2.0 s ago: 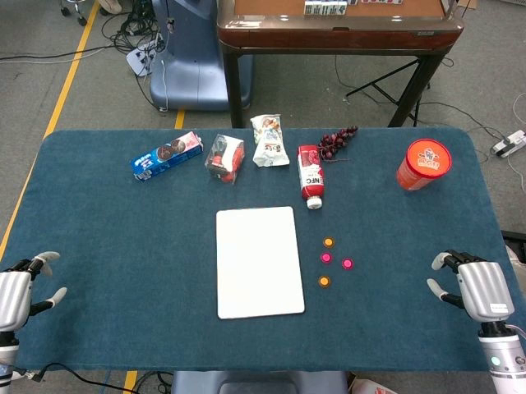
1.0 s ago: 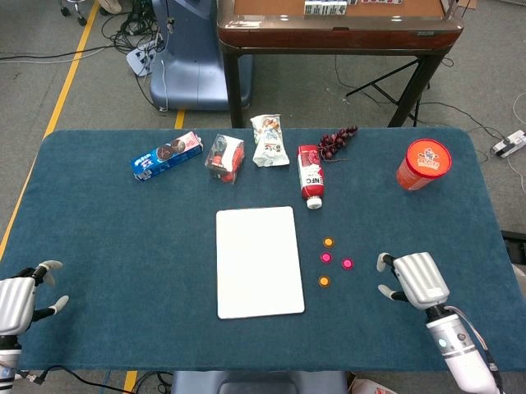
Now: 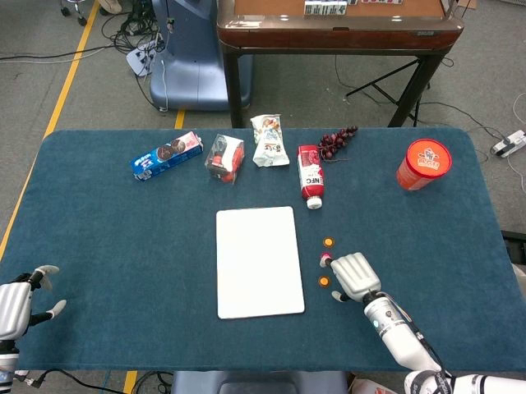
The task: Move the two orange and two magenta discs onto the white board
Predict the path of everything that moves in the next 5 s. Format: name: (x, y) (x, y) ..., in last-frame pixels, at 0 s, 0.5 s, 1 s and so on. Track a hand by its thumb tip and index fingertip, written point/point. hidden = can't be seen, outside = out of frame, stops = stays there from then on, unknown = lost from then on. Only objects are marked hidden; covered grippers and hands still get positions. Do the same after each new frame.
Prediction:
orange disc: (324, 282) (324, 282) (324, 282) (323, 282) (322, 281) (309, 281) (284, 287) (286, 291) stops
right robot hand: (333, 293)/(322, 266) (331, 291)/(324, 269) (328, 291)/(323, 273) (327, 289)/(324, 274) (326, 288)/(323, 274) (314, 288)/(310, 273) (288, 294)/(281, 279) (301, 290)/(287, 259) (328, 265)/(325, 247) (334, 250)/(332, 234) (330, 251)/(328, 232)

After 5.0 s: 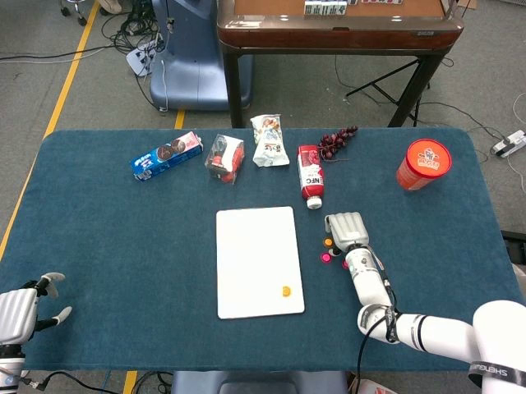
orange disc: (328, 242) (328, 242) (328, 242) (321, 244) (296, 261) (272, 281) (259, 292) stops
right robot hand: (330, 251)/(328, 232) (328, 250)/(327, 234) (327, 249)/(327, 235) (320, 252)/(320, 237) (297, 270)/(293, 255) (274, 289)/(269, 274) (262, 299)/(254, 283) (265, 295)/(251, 272) (310, 268)/(301, 245) (323, 264)/(316, 240) (327, 267)/(322, 247)

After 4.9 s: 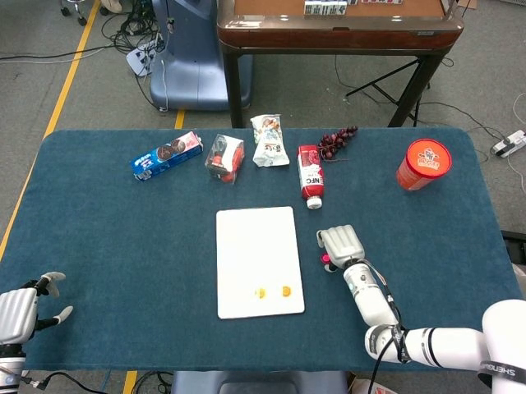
magenta disc: (326, 258) (326, 258) (326, 258) (324, 258) (310, 254) (284, 248) (270, 247) stops
right robot hand: (326, 267)/(321, 246) (328, 268)/(324, 249) (327, 267)/(325, 251) (325, 265)/(324, 251) (313, 262)/(310, 247) (289, 256)/(282, 240) (279, 252)/(272, 231) (302, 252)/(297, 228) (339, 263)/(333, 238) (350, 272)/(346, 251) (350, 272)/(348, 255)

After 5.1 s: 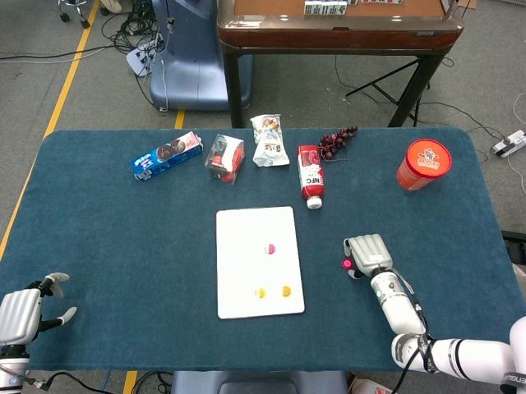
magenta disc: (347, 263) (346, 263) (330, 257) (288, 248) (260, 250) (251, 249) (247, 250) stops
left robot hand: (76, 308)/(69, 277) (75, 309)/(68, 277) (76, 308)/(69, 277) (75, 307)/(69, 276) (73, 304)/(67, 273) (71, 306)/(64, 275) (72, 309)/(65, 278) (73, 309)/(66, 278) (74, 303)/(67, 272) (74, 286)/(69, 256) (72, 271)/(71, 245)
right robot hand: (350, 272)/(348, 255) (348, 270)/(346, 256) (331, 264)/(330, 250) (290, 256)/(287, 240) (263, 258)/(258, 243) (254, 257)/(250, 242) (249, 257)/(243, 238) (253, 257)/(242, 231) (283, 248)/(274, 218) (348, 241)/(343, 210) (396, 245)/(394, 214)

